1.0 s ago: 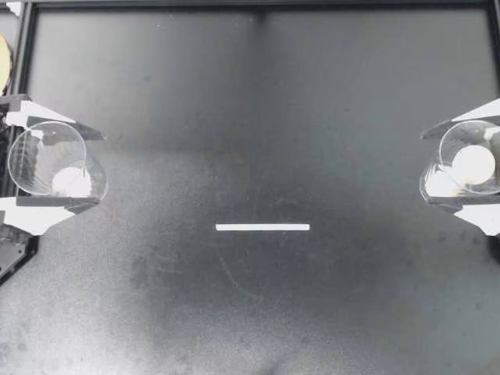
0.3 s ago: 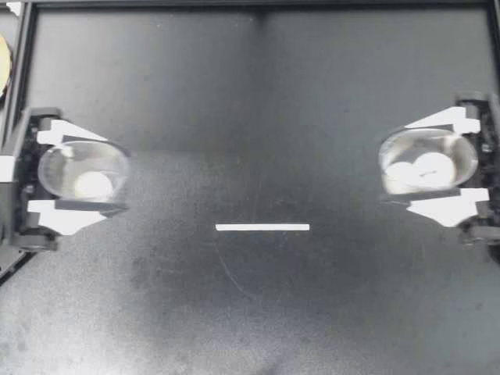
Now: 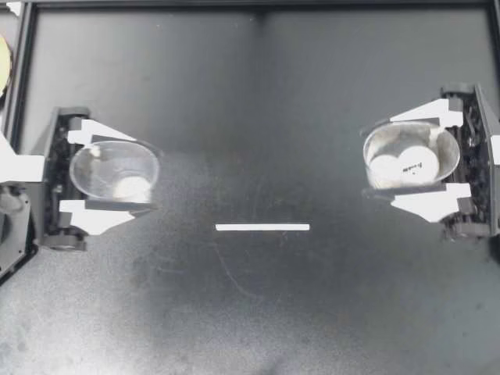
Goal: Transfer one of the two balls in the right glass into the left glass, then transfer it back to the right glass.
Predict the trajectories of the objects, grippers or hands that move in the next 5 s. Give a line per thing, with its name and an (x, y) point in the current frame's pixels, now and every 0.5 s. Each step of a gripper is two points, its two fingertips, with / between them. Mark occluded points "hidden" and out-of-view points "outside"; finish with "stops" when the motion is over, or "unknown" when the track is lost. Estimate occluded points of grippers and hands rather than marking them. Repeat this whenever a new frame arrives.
clear plastic cup: (115, 173) (137, 173) (190, 177) (237, 174) (252, 186) (252, 185) (252, 172) (252, 168) (252, 166) (252, 163) (251, 161)
clear plastic cup: (409, 156) (378, 120) (330, 91) (275, 91) (269, 78) (265, 73) (266, 71) (265, 70) (264, 69) stops
white ping-pong ball: (132, 193) (148, 183) (194, 197) (241, 186) (258, 202) (259, 202) (258, 187) (258, 184) (258, 183) (258, 181) (258, 178)
white ping-pong ball: (418, 165) (389, 130) (343, 98) (287, 91) (280, 85) (273, 83) (275, 82) (273, 83) (271, 84) (270, 85) (268, 100)
white ping-pong ball: (386, 172) (358, 135) (317, 91) (272, 74) (274, 66) (271, 58) (272, 52) (272, 50) (273, 49) (274, 48) (273, 55)
robot's left gripper: (147, 153)/(144, 200) (166, 154)/(164, 200) (215, 154)/(214, 205) (260, 151)/(260, 202) (273, 162)/(272, 214) (274, 161)/(273, 214) (272, 146)/(272, 199) (272, 145)/(273, 197) (271, 141)/(272, 193) (271, 139)/(272, 192) (270, 136)/(273, 188)
robot's right gripper: (371, 187)/(368, 130) (336, 151)/(339, 94) (289, 118)/(298, 55) (240, 112)/(244, 55) (234, 103)/(238, 52) (229, 97)/(235, 51) (230, 95)/(238, 51) (227, 92)/(236, 56) (227, 90)/(237, 56) (225, 90)/(235, 59) (225, 88)/(234, 60)

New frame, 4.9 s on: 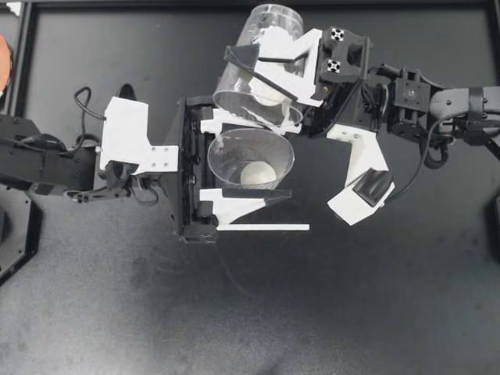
clear plastic cup: (252, 161) (250, 163) (211, 153) (149, 118) (191, 95) (219, 83) (227, 88) (228, 92) (227, 96) (209, 109) (164, 134)
clear plastic cup: (262, 67) (262, 64) (297, 99) (336, 152) (282, 194) (259, 204) (250, 196) (250, 193) (250, 191) (271, 188) (321, 180)
white ping-pong ball: (258, 178) (257, 177) (223, 165) (162, 117) (192, 84) (215, 79) (220, 81) (220, 84) (221, 106) (208, 142) (169, 157)
white ping-pong ball: (270, 86) (259, 158) (203, 156) (143, 124) (192, 98) (219, 95) (225, 104) (226, 114) (232, 148) (260, 188) (307, 184)
white ping-pong ball: (274, 47) (270, 86) (297, 109) (328, 166) (276, 210) (262, 215) (249, 209) (251, 205) (254, 203) (276, 200) (325, 193)
robot's left gripper: (270, 136)/(273, 188) (270, 137)/(272, 190) (231, 132)/(232, 186) (165, 69)/(174, 130) (212, 55)/(219, 110) (235, 55)/(242, 98) (247, 73)/(251, 107) (248, 85)/(252, 111) (247, 86)/(251, 110) (224, 84)/(236, 139) (124, 106)/(130, 162)
robot's right gripper: (226, 88)/(235, 60) (226, 84)/(238, 40) (271, 121)/(283, 62) (307, 181)/(309, 131) (254, 226)/(247, 175) (235, 235)/(228, 185) (224, 224)/(219, 175) (223, 220)/(219, 171) (223, 218)/(219, 169) (242, 221)/(237, 173) (285, 220)/(279, 169)

